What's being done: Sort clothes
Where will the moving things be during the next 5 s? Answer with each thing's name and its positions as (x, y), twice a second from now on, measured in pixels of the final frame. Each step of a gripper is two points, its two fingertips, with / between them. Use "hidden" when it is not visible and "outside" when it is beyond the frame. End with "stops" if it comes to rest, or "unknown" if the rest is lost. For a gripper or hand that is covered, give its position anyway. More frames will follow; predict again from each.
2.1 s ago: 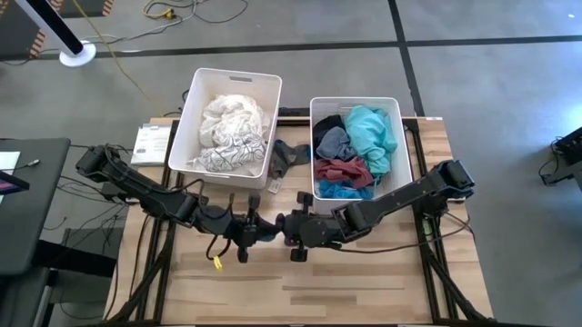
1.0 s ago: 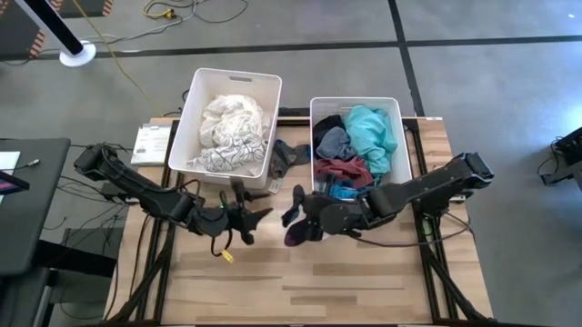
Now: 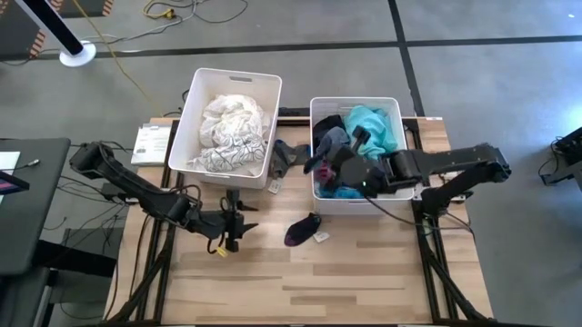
dark navy sock: (313, 163) (326, 136) (332, 125) stops
robot's left gripper: (259, 211)/(258, 223) (258, 218)/(258, 230) (253, 217)/(253, 230) (251, 217)/(251, 229) (253, 217)/(253, 229) (253, 220)/(253, 232) (259, 226)/(258, 238) (279, 237)/(277, 250) (288, 234)/(286, 246) (292, 232)/(291, 239) (291, 238)/(291, 238)
robot's right gripper: (322, 147)/(322, 147) (335, 114)/(335, 114) (336, 109)/(336, 108) (335, 121)/(335, 121) (337, 125)/(339, 123) (334, 128)/(341, 121) (333, 131)/(340, 121) (328, 166)/(332, 154) (330, 195)/(332, 181) (325, 215)/(326, 201) (318, 233)/(318, 220)

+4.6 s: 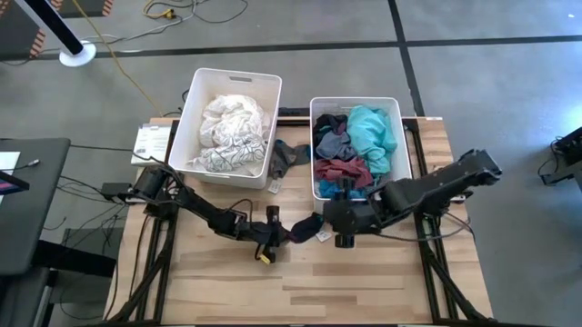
dark sock with purple toe: (305, 229) (298, 223) (292, 218) (288, 213) (287, 211) (286, 212) (291, 198) (301, 175) (314, 153) (327, 131) (331, 131)
robot's left gripper: (291, 234)/(291, 238) (291, 237)/(291, 237) (284, 222)/(284, 223) (278, 212)/(278, 212) (279, 213)/(279, 213) (278, 215)/(278, 215) (277, 217)/(277, 218) (272, 203)/(273, 213) (261, 203)/(262, 214) (259, 207)/(260, 218) (260, 211)/(261, 222)
robot's right gripper: (324, 219)/(325, 205) (316, 238)/(316, 224) (302, 245)/(302, 231) (290, 231)/(293, 218) (285, 220)/(289, 207) (286, 214)/(288, 209) (288, 207)/(288, 207) (302, 178)/(302, 178) (326, 129)/(326, 129) (339, 120)/(339, 120) (341, 136)/(341, 136)

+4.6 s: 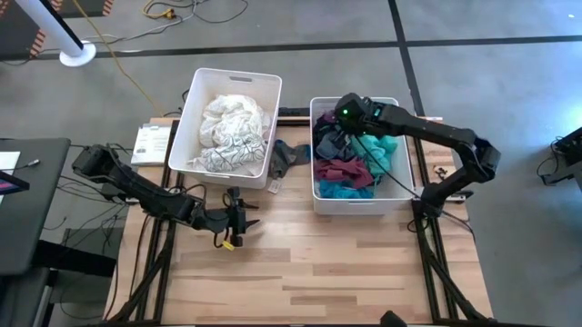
dark sock with purple toe: (330, 127) (331, 131) (331, 136) (332, 139) stops
robot's left gripper: (259, 209)/(260, 220) (260, 211)/(261, 222) (260, 211)/(261, 222) (260, 211)/(261, 222) (260, 211)/(261, 222) (263, 209)/(263, 220) (276, 208)/(276, 217) (285, 186)/(285, 194) (283, 176)/(282, 185) (282, 181)/(281, 189) (279, 191)/(279, 191)
robot's right gripper: (340, 122)/(340, 122) (342, 138)/(342, 138) (338, 144)/(342, 139) (340, 139)/(346, 133) (323, 160)/(326, 151) (315, 203)/(315, 192) (313, 240)/(311, 229) (314, 261)/(311, 250) (311, 264)/(309, 253) stops

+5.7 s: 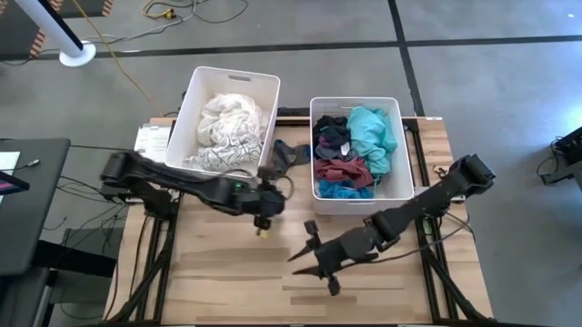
robot's left gripper: (282, 192)/(282, 194) (249, 200)/(249, 203) (240, 214)/(239, 216) stops
robot's right gripper: (293, 275)/(288, 262) (276, 232)/(273, 219) (258, 175)/(258, 163) (265, 162)/(266, 152) (271, 172)/(272, 163) (279, 163)/(281, 153) (284, 172)/(287, 157) (282, 169)/(286, 154) (287, 167)/(289, 160) (292, 166)/(293, 165) (278, 163)/(280, 152)

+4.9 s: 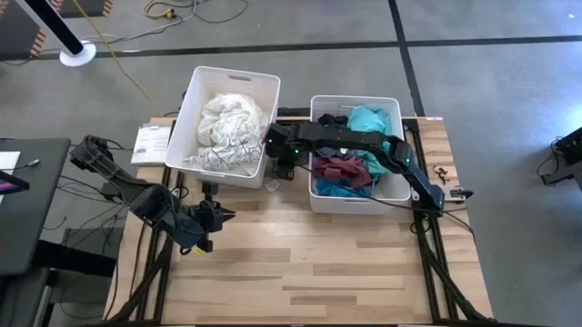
white bin of white laundry: (225, 127) (222, 127) (219, 127) (217, 124) stops
robot's left gripper: (235, 213)/(235, 214) (236, 213)/(236, 215) (237, 214)/(237, 216) (237, 214)/(237, 215) (238, 213)/(237, 215) (241, 211)/(241, 214) (257, 204)/(254, 216) (272, 202)/(270, 214) (282, 180)/(280, 192) (281, 175)/(279, 187) (284, 169)/(285, 180)
robot's right gripper: (282, 164)/(284, 156) (275, 158)/(278, 147) (270, 171)/(273, 161) (287, 171)/(290, 162) (286, 173)/(288, 164) (298, 179)/(301, 170) (297, 180)/(300, 170) (299, 172)/(304, 161) (305, 182)/(310, 170) (307, 188)/(312, 175) (308, 190)/(313, 178)

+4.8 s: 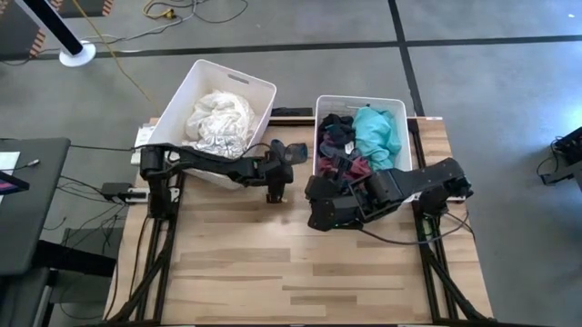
gray sock with tag: (287, 157) (285, 174) (283, 191) (281, 208) (278, 216) (276, 222) (276, 222) (276, 223) (275, 224) (274, 226) (272, 227)
robot's left gripper: (283, 172)/(282, 183) (282, 172)/(283, 183) (277, 199)/(276, 200) (271, 236)/(270, 237) (292, 218)/(286, 232) (296, 196)/(294, 209) (294, 205)/(294, 209) (287, 214)/(287, 214) (273, 205)/(273, 205) (262, 206)/(262, 206) (262, 215)/(262, 215)
robot's right gripper: (307, 190)/(312, 177) (308, 190)/(313, 178) (308, 190)/(313, 178) (309, 191)/(314, 178) (309, 196)/(314, 183) (310, 202)/(315, 189) (310, 202)/(314, 189) (310, 206)/(313, 193) (311, 215)/(315, 202) (298, 225)/(301, 212) (289, 223)/(292, 211)

